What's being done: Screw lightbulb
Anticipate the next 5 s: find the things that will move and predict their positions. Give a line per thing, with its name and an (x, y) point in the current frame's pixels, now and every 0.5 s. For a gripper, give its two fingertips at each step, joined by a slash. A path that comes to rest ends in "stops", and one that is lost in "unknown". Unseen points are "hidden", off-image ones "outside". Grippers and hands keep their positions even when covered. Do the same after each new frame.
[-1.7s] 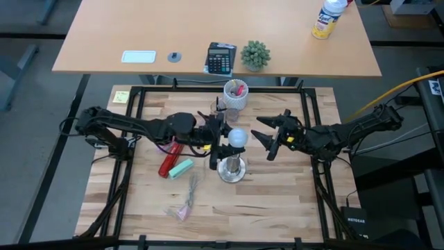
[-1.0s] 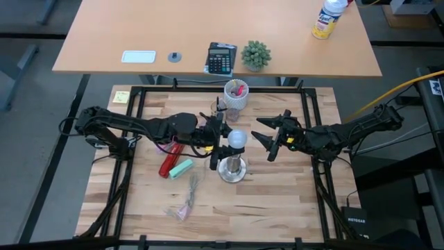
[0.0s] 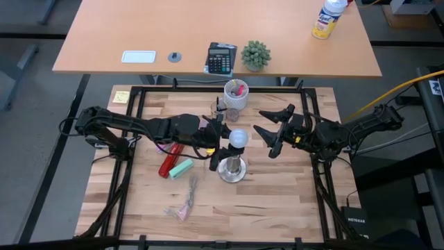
robot's left gripper: (242, 140)/(242, 153) (241, 139)/(240, 152) (235, 138)/(234, 151) (222, 135)/(221, 148) (215, 138)/(215, 150) (216, 156)/(215, 161) (229, 162)/(229, 163) (231, 155)/(231, 155) stops
robot's right gripper: (254, 126)/(259, 113) (253, 127)/(259, 114) (253, 127)/(259, 114) (253, 128)/(259, 115) (252, 129)/(258, 116) (254, 122)/(258, 114) (254, 124)/(254, 122) (253, 128)/(253, 127) (253, 129)/(253, 129) (251, 125)/(251, 125) (246, 130)/(246, 129)

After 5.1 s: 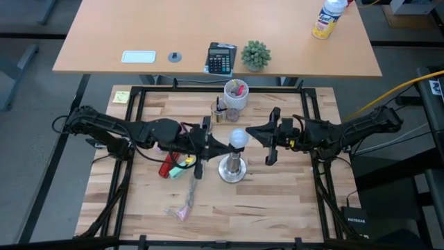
robot's left gripper: (232, 151)/(232, 151) (232, 147)/(232, 147) (232, 145)/(232, 145) (232, 145)/(232, 145) (232, 144)/(232, 144) (231, 143)/(231, 143) (230, 141)/(230, 141) (230, 138)/(230, 138) (228, 142)/(228, 142) (227, 142)/(227, 143) (222, 145)/(222, 145)
robot's right gripper: (246, 130)/(246, 129) (246, 131)/(246, 130) (246, 132)/(246, 132) (246, 135)/(246, 134) (246, 135)/(246, 135) (249, 140)/(249, 140) (249, 140)/(249, 139) (249, 142)/(249, 141) (249, 142)/(249, 142) (249, 142)/(249, 142) (257, 135)/(257, 135)

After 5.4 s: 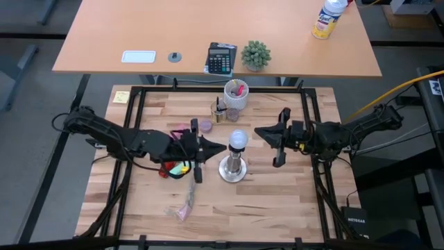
robot's right gripper: (254, 129)/(254, 129) (250, 129)/(250, 128) (248, 130)/(249, 129) (248, 134)/(248, 133) (248, 137)/(248, 136) (247, 140)/(247, 139) (247, 141)/(247, 141) (247, 139)/(247, 139) (247, 137)/(247, 137) (247, 137)/(247, 136) (247, 133)/(247, 133)

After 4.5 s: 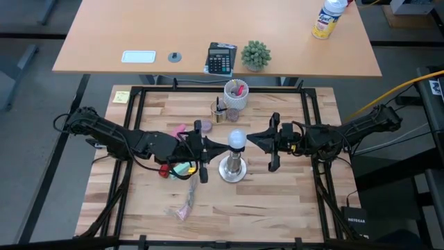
robot's right gripper: (247, 137)/(247, 136) (247, 133)/(247, 133) (248, 132)/(248, 132) (248, 137)/(248, 137) (247, 140)/(247, 140) (247, 143)/(247, 143) (247, 146)/(247, 145) (247, 147)/(247, 147) (254, 136)/(254, 136) (247, 132)/(247, 131) (247, 136)/(247, 135)

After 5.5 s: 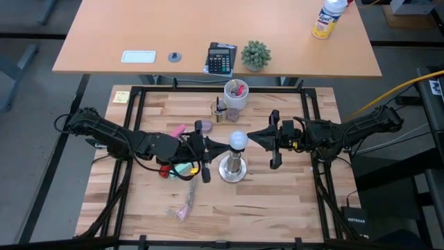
robot's right gripper: (247, 138)/(247, 137) (247, 142)/(247, 142) (247, 147)/(246, 146) (252, 144)/(252, 143) (250, 132)/(251, 131) (248, 131)/(249, 131) (248, 133)/(248, 133) (248, 138)/(248, 137) (251, 136)/(251, 136) (246, 132)/(247, 132) (246, 135)/(246, 135)

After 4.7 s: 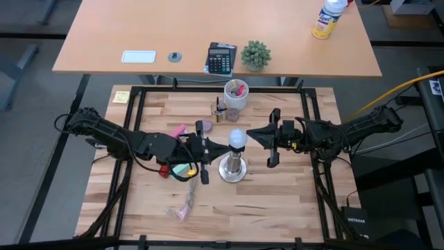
robot's left gripper: (231, 148)/(231, 149) (231, 146)/(231, 146) (231, 145)/(231, 145) (230, 144)/(230, 144) (230, 141)/(230, 141) (223, 140)/(223, 140) (226, 147)/(226, 147) (230, 148)/(230, 149) (230, 146)/(230, 147) (230, 144)/(230, 144) (229, 142)/(229, 142)
robot's right gripper: (247, 133)/(247, 132) (246, 137)/(246, 136) (246, 139)/(246, 138) (246, 142)/(246, 141) (247, 148)/(247, 147) (252, 145)/(252, 145) (251, 131)/(251, 130) (246, 134)/(246, 134) (246, 136)/(246, 135) (246, 139)/(246, 138) (247, 141)/(247, 140)

